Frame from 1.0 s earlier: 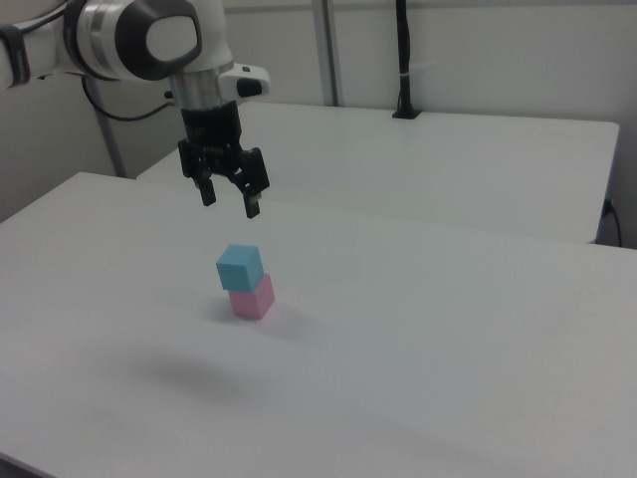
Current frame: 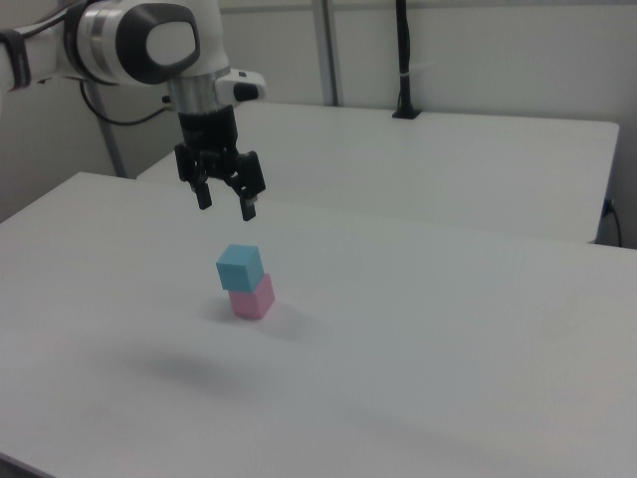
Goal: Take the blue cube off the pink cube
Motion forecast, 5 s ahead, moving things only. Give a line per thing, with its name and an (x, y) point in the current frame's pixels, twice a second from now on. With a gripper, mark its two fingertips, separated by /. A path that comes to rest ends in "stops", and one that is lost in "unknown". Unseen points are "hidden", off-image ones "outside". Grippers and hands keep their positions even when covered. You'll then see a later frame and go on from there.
blue cube: (240, 268) (240, 268) (240, 268) (240, 263) (238, 255) (174, 258) (124, 261) (129, 265) stops
gripper: (250, 219)/(210, 209) (250, 225)/(210, 217) (252, 245)/(213, 240) (254, 266)/(216, 264) (255, 259)/(232, 257) (189, 244)/(166, 242) (136, 270)/(115, 268) (144, 275)/(120, 272) (177, 221)/(144, 216) (244, 208)/(204, 206) (257, 208)/(216, 204)

